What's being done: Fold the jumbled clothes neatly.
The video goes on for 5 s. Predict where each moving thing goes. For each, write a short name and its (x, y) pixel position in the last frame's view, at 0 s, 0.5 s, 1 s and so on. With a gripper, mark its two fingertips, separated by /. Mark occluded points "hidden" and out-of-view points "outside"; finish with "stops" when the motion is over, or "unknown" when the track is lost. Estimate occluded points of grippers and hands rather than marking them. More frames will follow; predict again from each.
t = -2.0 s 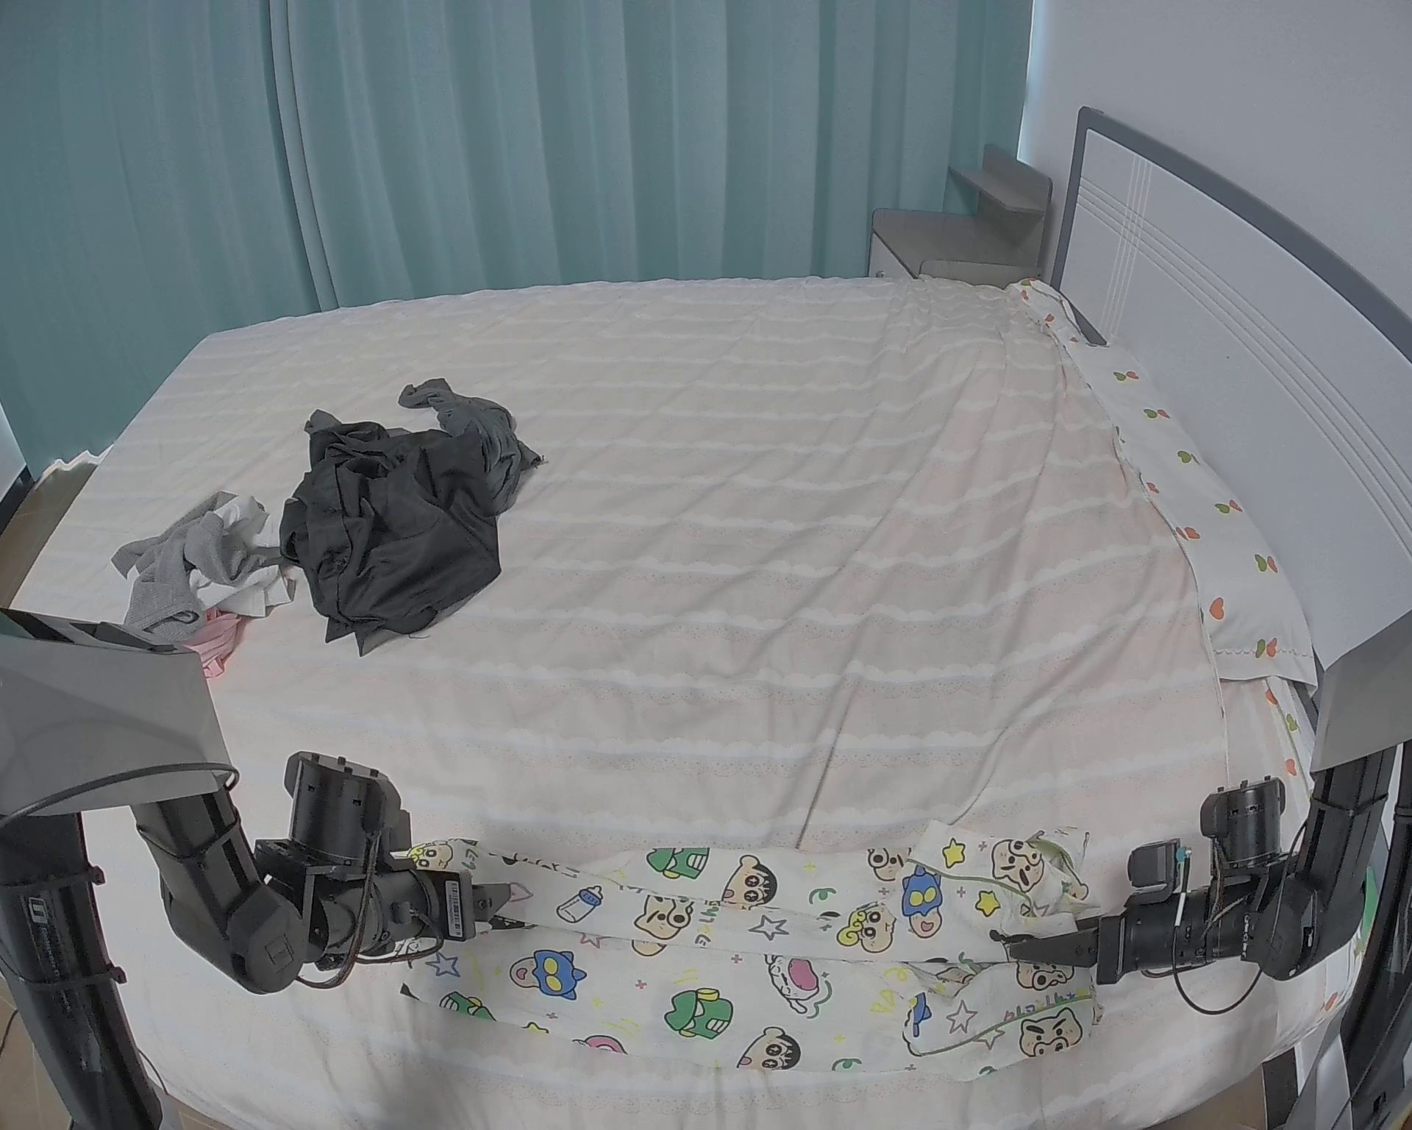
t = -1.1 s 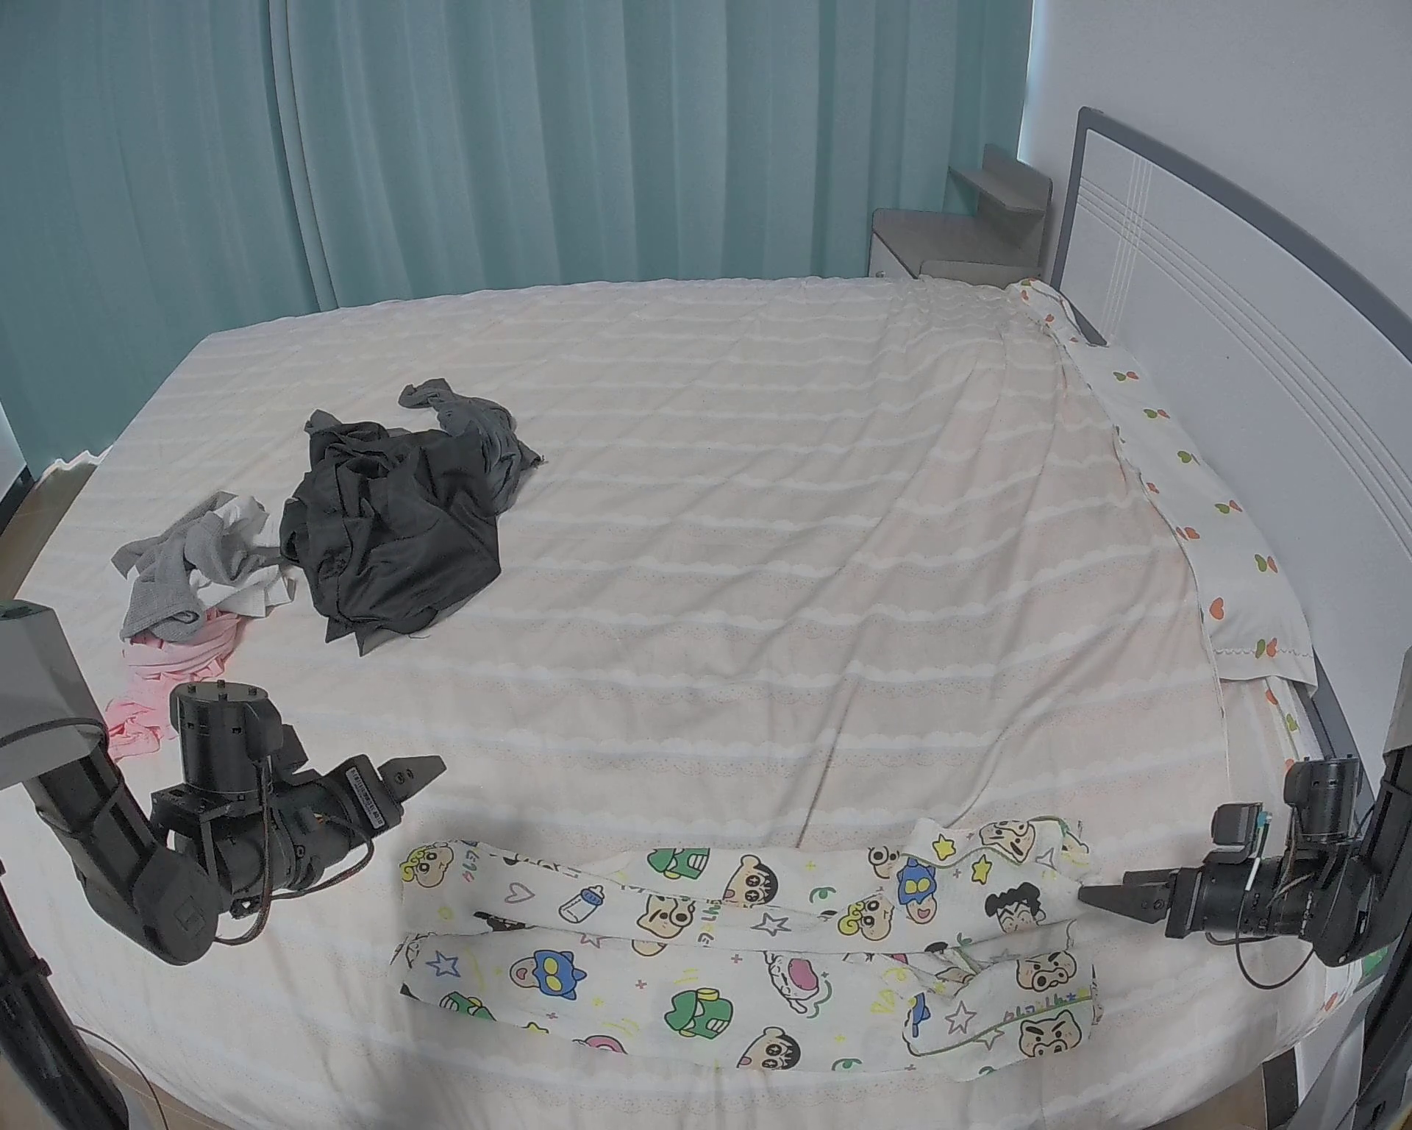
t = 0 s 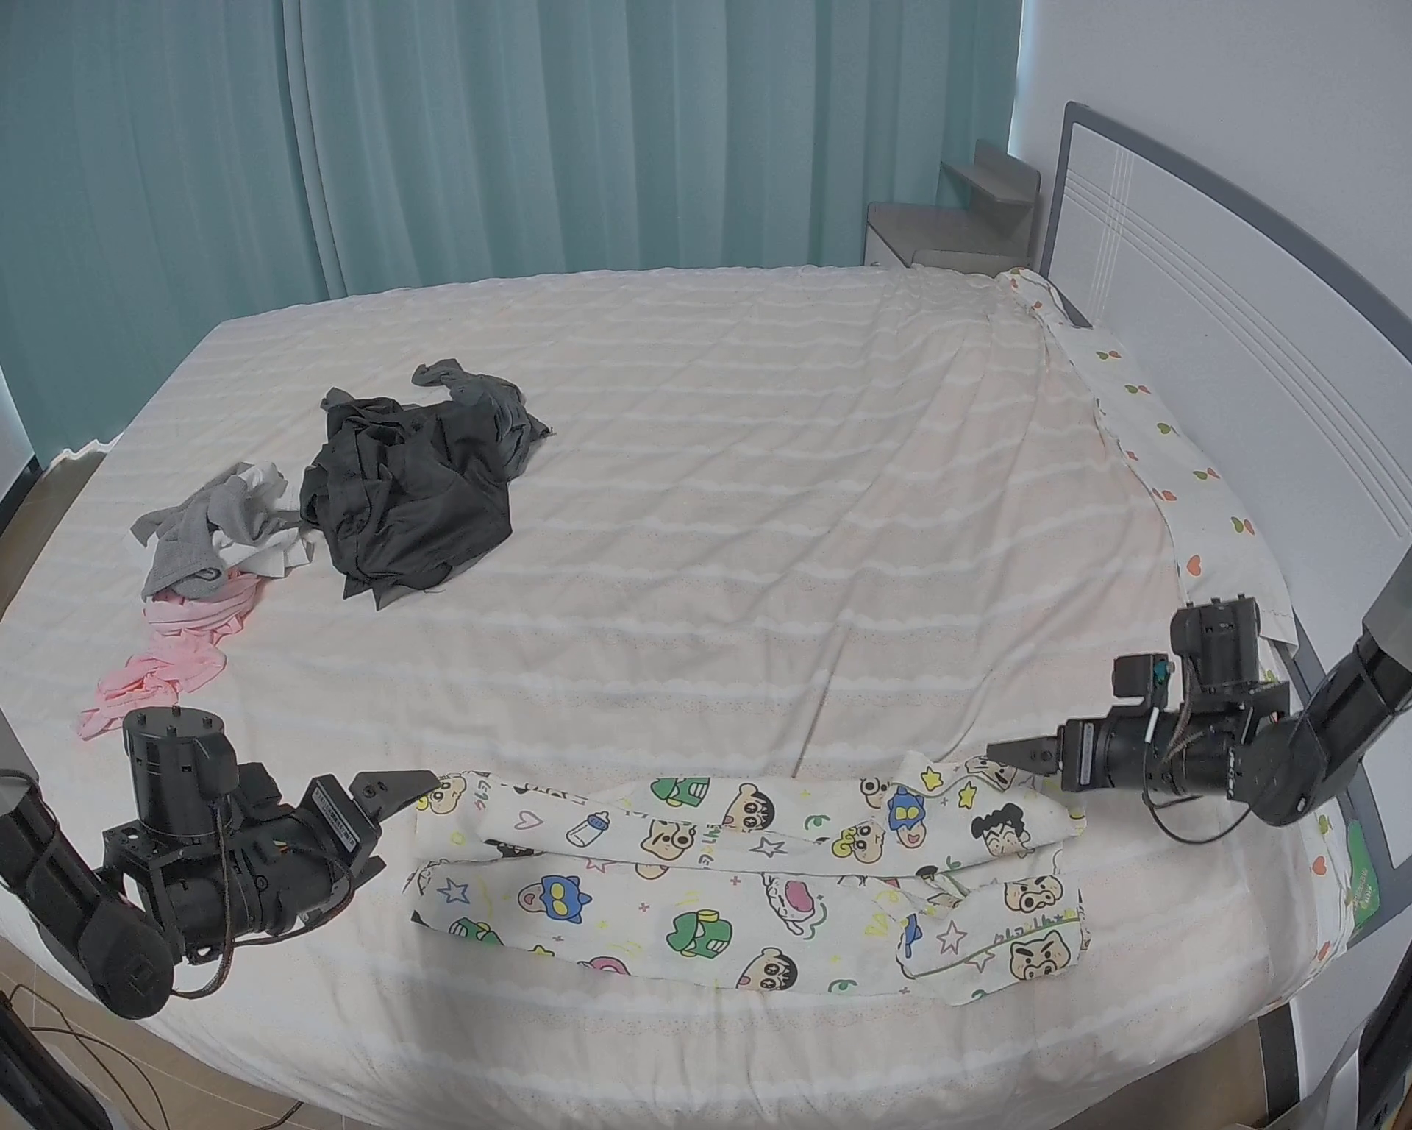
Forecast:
white cartoon-print garment: (755, 881) (755, 872) (755, 872) (755, 872) (755, 872) (755, 872) (755, 872) (755, 872) (755, 872) (755, 892) (755, 911)
robot's left gripper: (377, 857)/(428, 780) (387, 884)/(439, 810) (392, 891)/(446, 818) (393, 893)/(447, 821) (393, 894)/(447, 822) (395, 898)/(449, 826) (394, 898)/(450, 826) (384, 855)/(456, 800) (397, 808)/(483, 752) (412, 830)/(493, 765) (380, 829)/(479, 835)
robot's right gripper: (988, 739)/(1063, 733) (939, 751)/(1020, 730) (922, 833)/(1003, 804) (949, 865)/(1027, 840) (956, 814)/(1035, 791) (889, 793)/(968, 790) (887, 817)/(963, 820) (977, 742)/(1032, 775) (982, 800)/(1034, 835) (980, 809)/(1033, 843) (980, 812)/(1033, 846)

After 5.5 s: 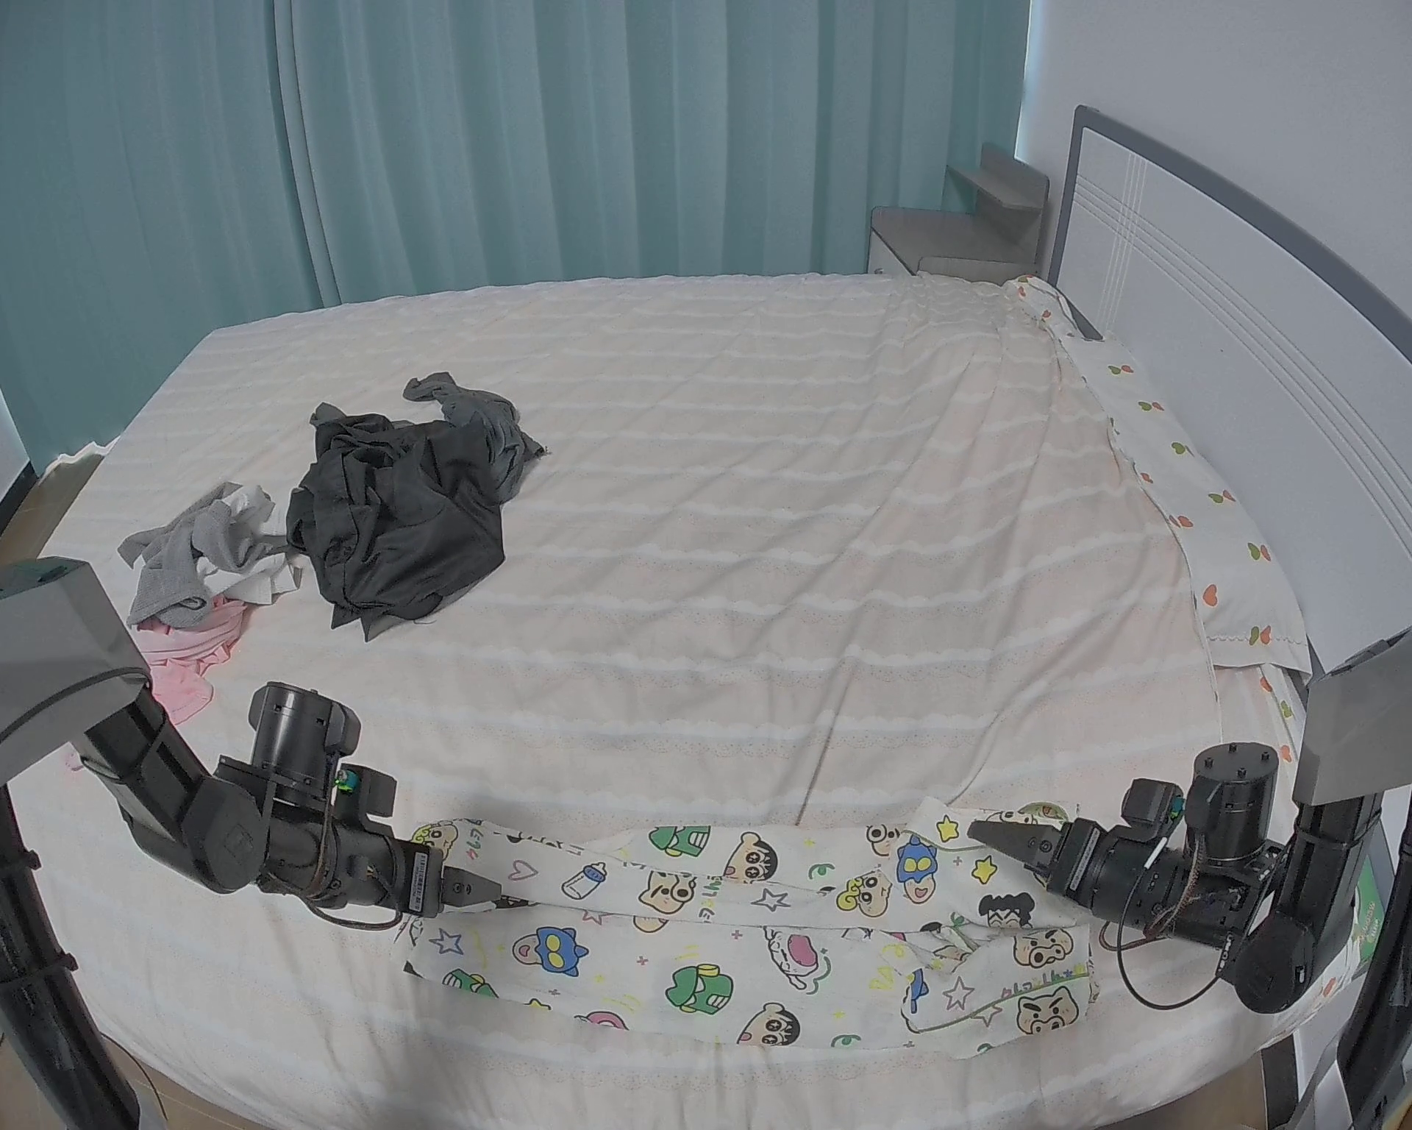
white cartoon-print garment: (755, 931) (755, 931) (755, 931) (748, 934) (719, 927) (690, 920) (629, 913) (563, 904) (567, 903) (603, 902) (683, 902)
robot's left gripper: (402, 867)/(492, 887) (411, 873)/(500, 894) (441, 891)/(518, 907) (467, 902)/(474, 903) (439, 884)/(446, 885) (384, 847)/(390, 847) (301, 822)/(307, 821) (219, 806)/(223, 803) (211, 780)/(216, 777) (381, 742)/(388, 740) (712, 753)/(722, 751)

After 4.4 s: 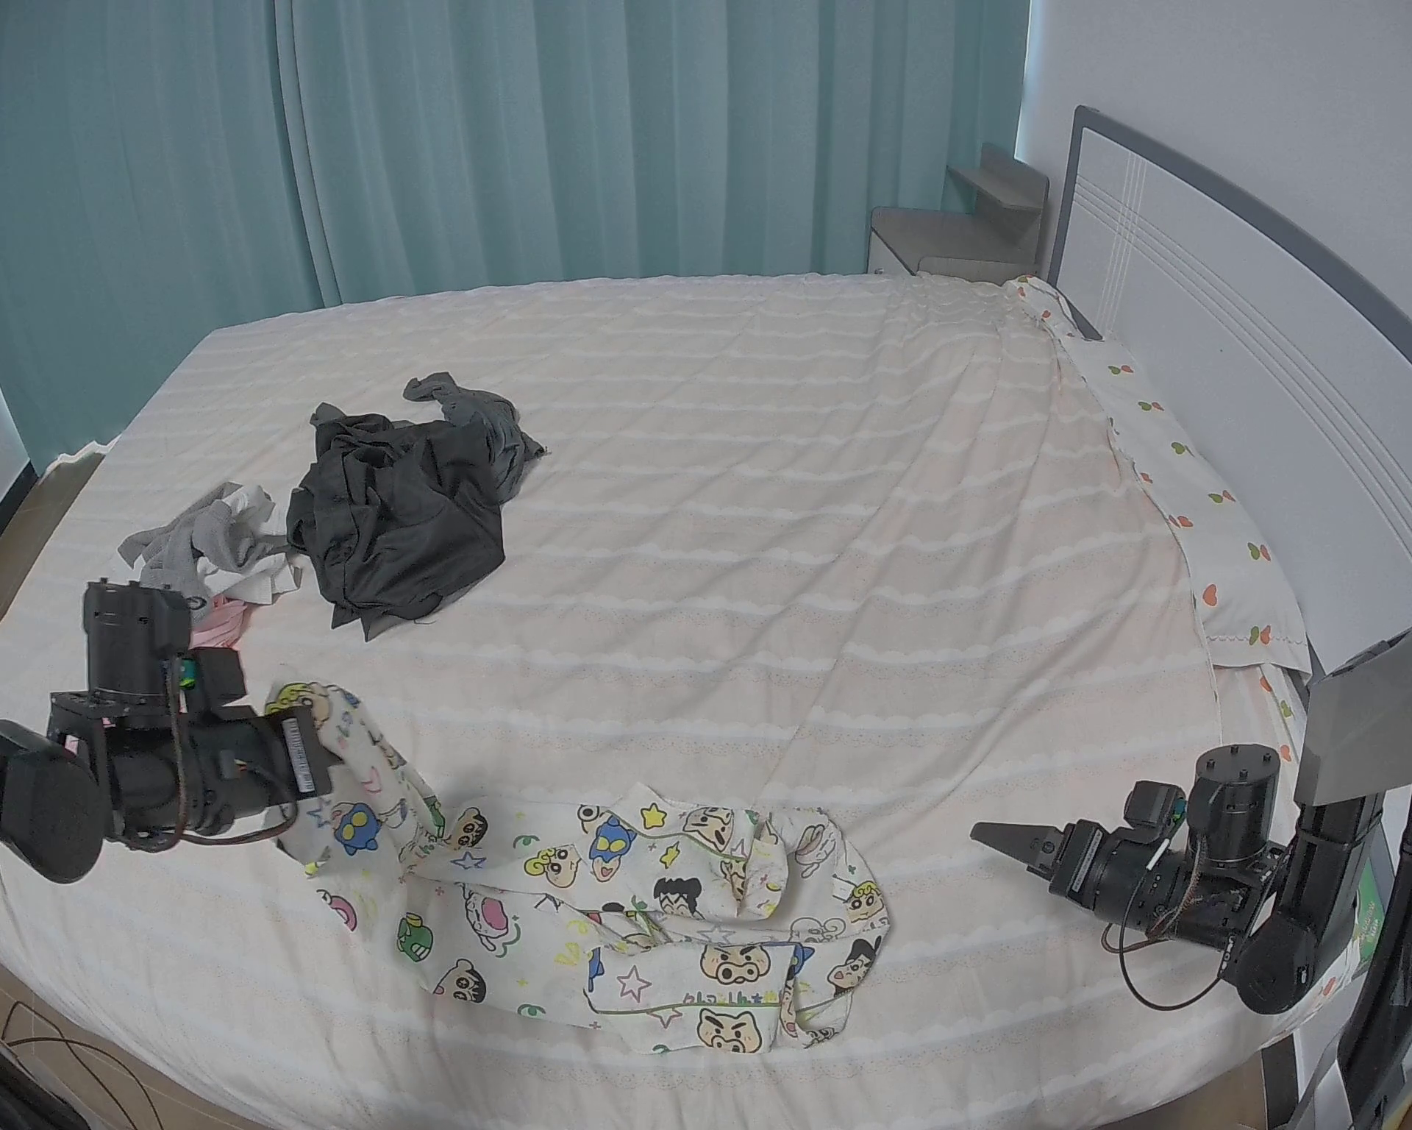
white cartoon-print garment: (585, 903) (677, 900) (706, 907) (711, 905) (707, 917) (709, 929) (718, 929) (721, 929) (717, 928) (723, 922) (727, 919)
robot's left gripper: (336, 749)/(343, 747) (654, 744)/(665, 742) (769, 792)/(793, 786) (715, 807)/(847, 775) (660, 860)/(800, 861) (659, 792)/(795, 760) (467, 913)/(572, 873) (422, 975)/(489, 920) (419, 998)/(485, 944) stops
robot's right gripper: (978, 820)/(1031, 854) (979, 818)/(1032, 852) (981, 816)/(1034, 850) (980, 819)/(1033, 853) (979, 822)/(1032, 856) (978, 823)/(1032, 856) (934, 825)/(994, 845) (845, 959)/(926, 913) (848, 942)/(856, 937) (872, 864)/(876, 862) (856, 840)/(899, 824)

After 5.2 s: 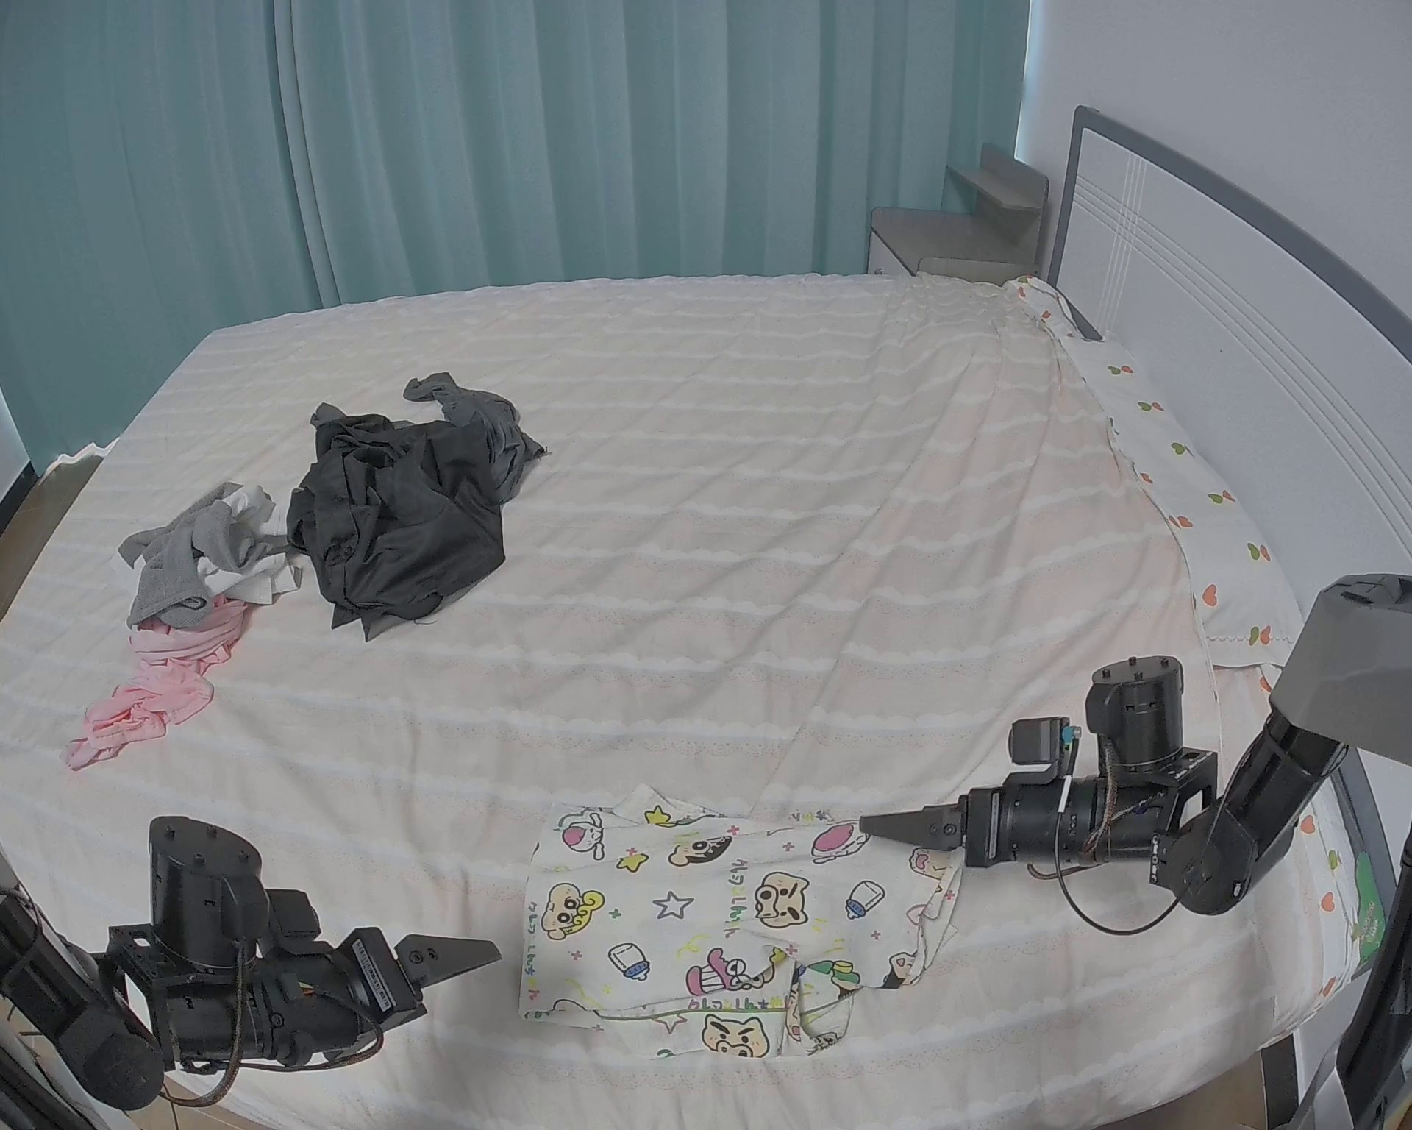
white cartoon-print garment: (728, 918) (728, 918) (728, 894) (727, 882) (725, 881) (724, 881) (727, 884) (733, 889) (738, 894) stops
robot's right gripper: (864, 811)/(926, 802) (938, 824)/(1003, 831) (890, 889)/(958, 890) (851, 892)/(923, 894) (846, 878)/(918, 883) (840, 888)/(911, 891) (876, 908)/(879, 908) (919, 929)/(922, 929) (942, 941)/(944, 942) (951, 967)/(954, 967) (938, 970)/(996, 966)

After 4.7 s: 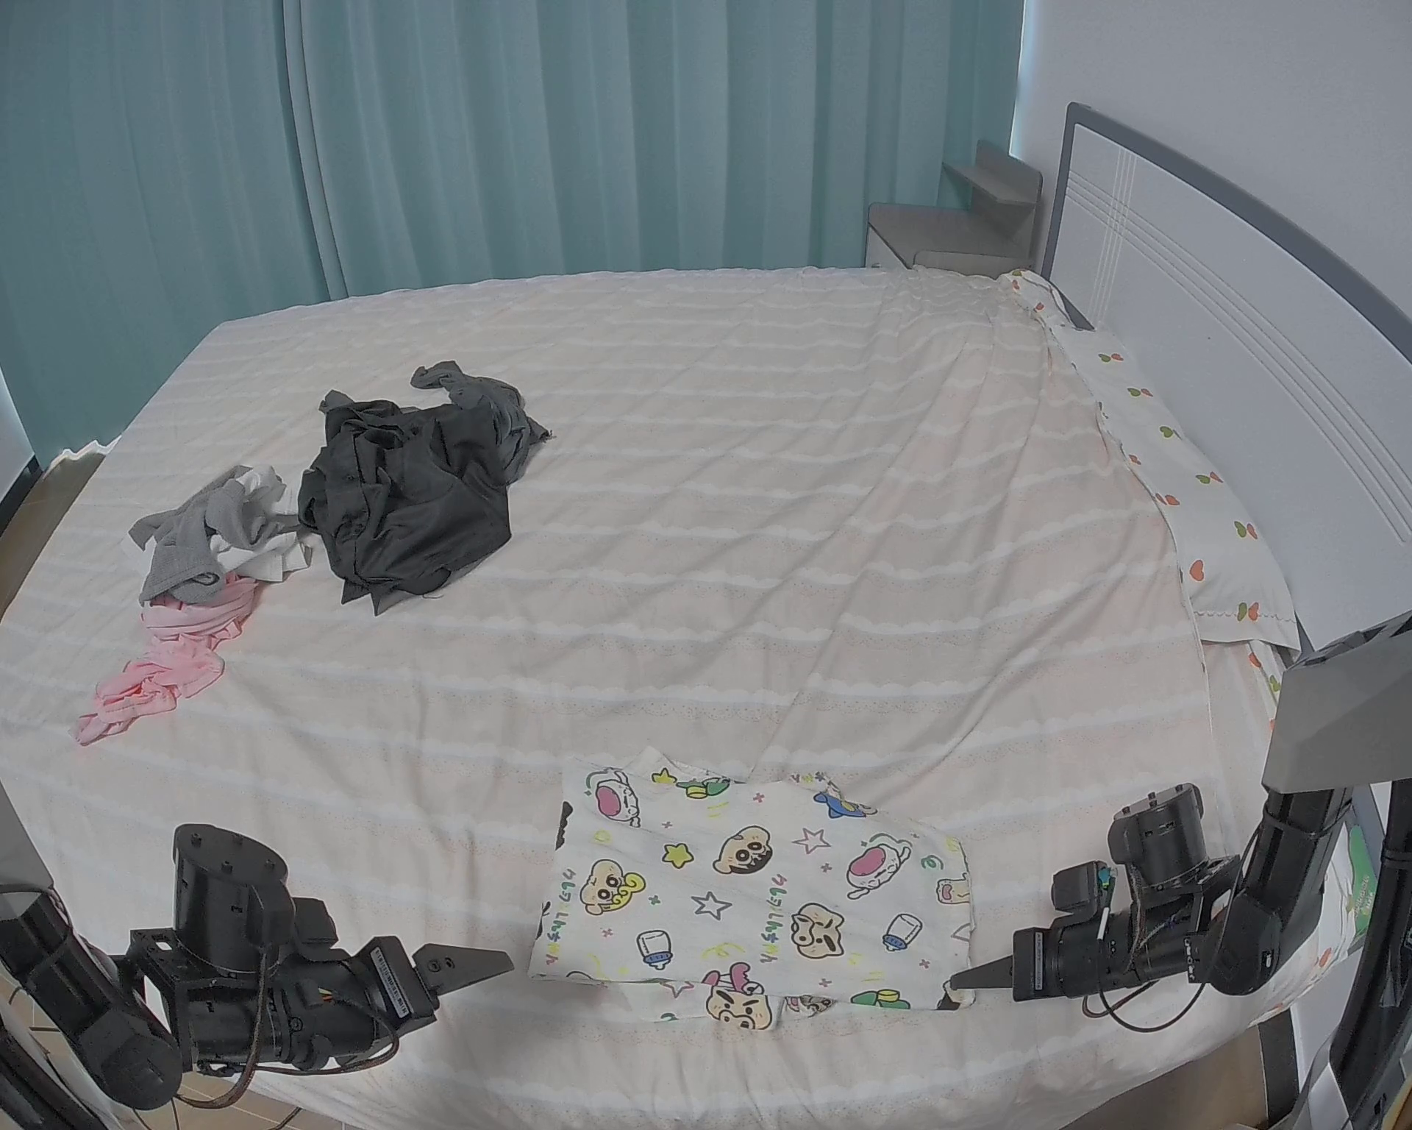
white cartoon-print garment: (744, 900) (739, 899) (737, 898) (737, 898) (735, 898) (734, 897) (733, 896) (733, 894) (726, 887) (716, 888) (705, 889)
robot's left gripper: (433, 1014)/(504, 962) (432, 973)/(507, 924) (493, 899)/(579, 869) (545, 877)/(624, 849) (563, 876)/(642, 848) (603, 877)/(613, 873) (600, 884)/(605, 883) (600, 874)/(605, 872) (588, 871)/(594, 869) (579, 868)/(583, 866) (575, 869)/(580, 867)
robot's right gripper: (952, 972)/(956, 972) (951, 938)/(1013, 934) (926, 884)/(986, 885) (888, 888)/(948, 889) (841, 893)/(905, 889) (859, 894)/(867, 893) (853, 895)/(857, 895) (848, 895)/(852, 895) (838, 889)/(841, 889) (825, 890)/(829, 889) (817, 888)/(821, 888)

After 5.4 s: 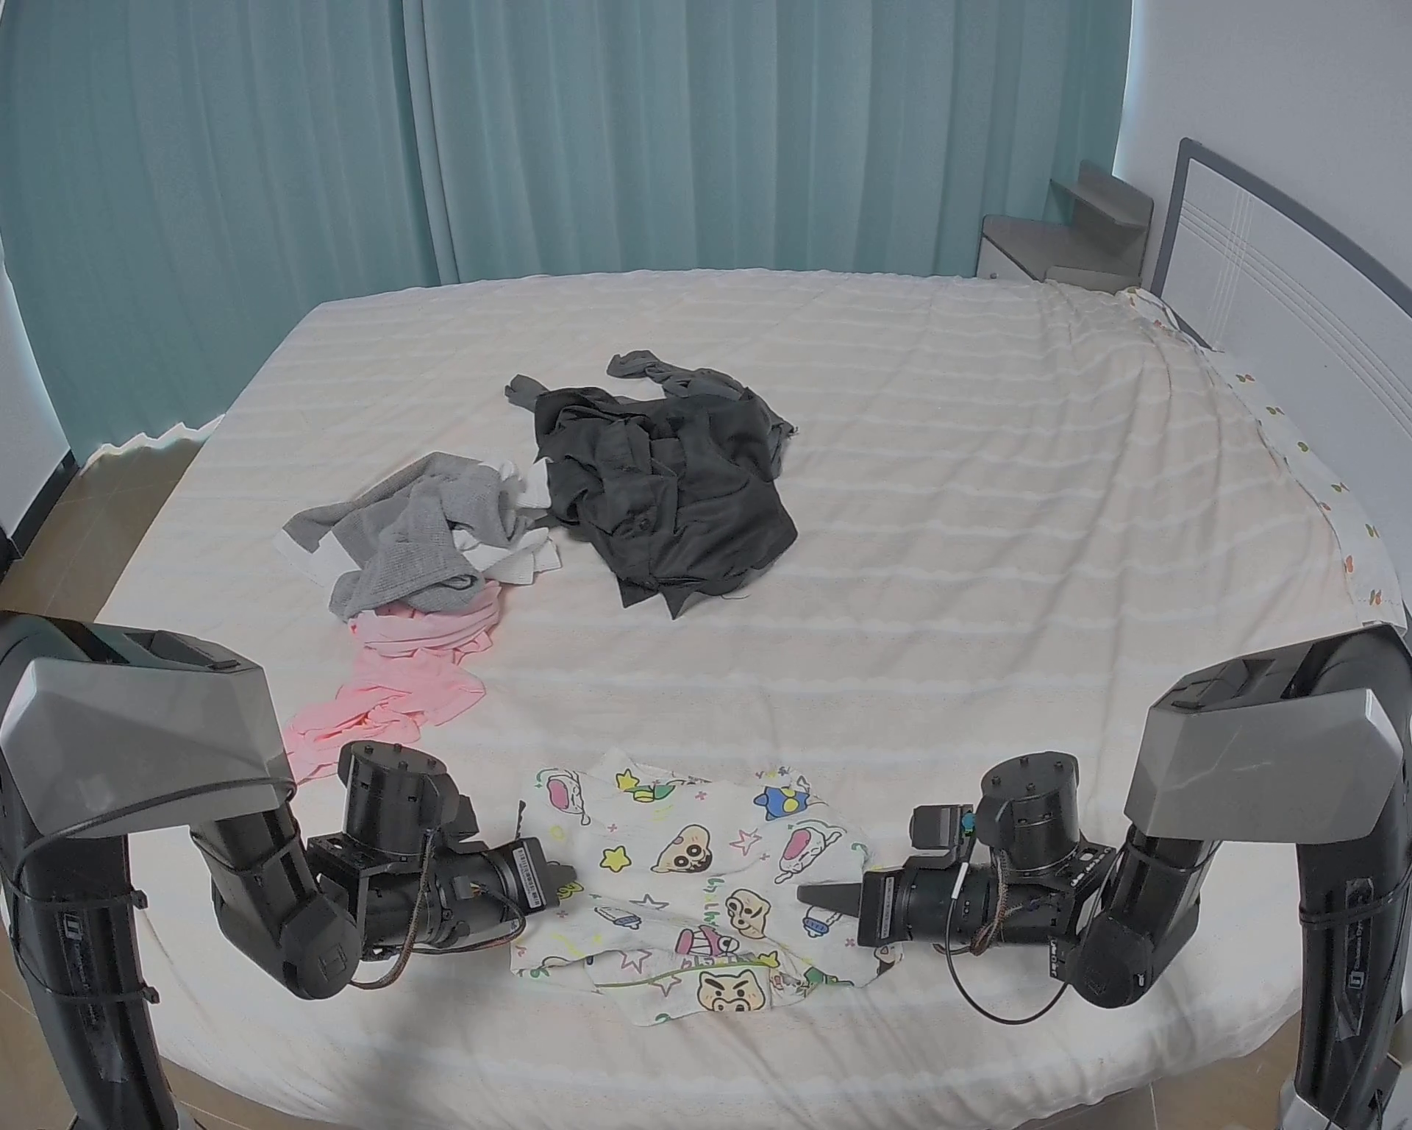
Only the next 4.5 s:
robot's left gripper: (564, 870)/(569, 868) (546, 867)/(551, 865) (548, 880)/(553, 878) (549, 906)/(554, 904) (518, 905)/(591, 888) (485, 907)/(557, 888) (543, 894)/(605, 856) (575, 941)/(652, 914) (568, 981)/(652, 969) (555, 940)/(636, 923)
robot's right gripper: (800, 882)/(804, 882) (779, 876)/(784, 875) (784, 880)/(788, 880) (794, 903)/(799, 903) (774, 898)/(842, 895) (827, 859)/(905, 863) (780, 787)/(856, 809) (699, 846)/(781, 860) (724, 809)/(804, 831) (761, 783)/(842, 809)

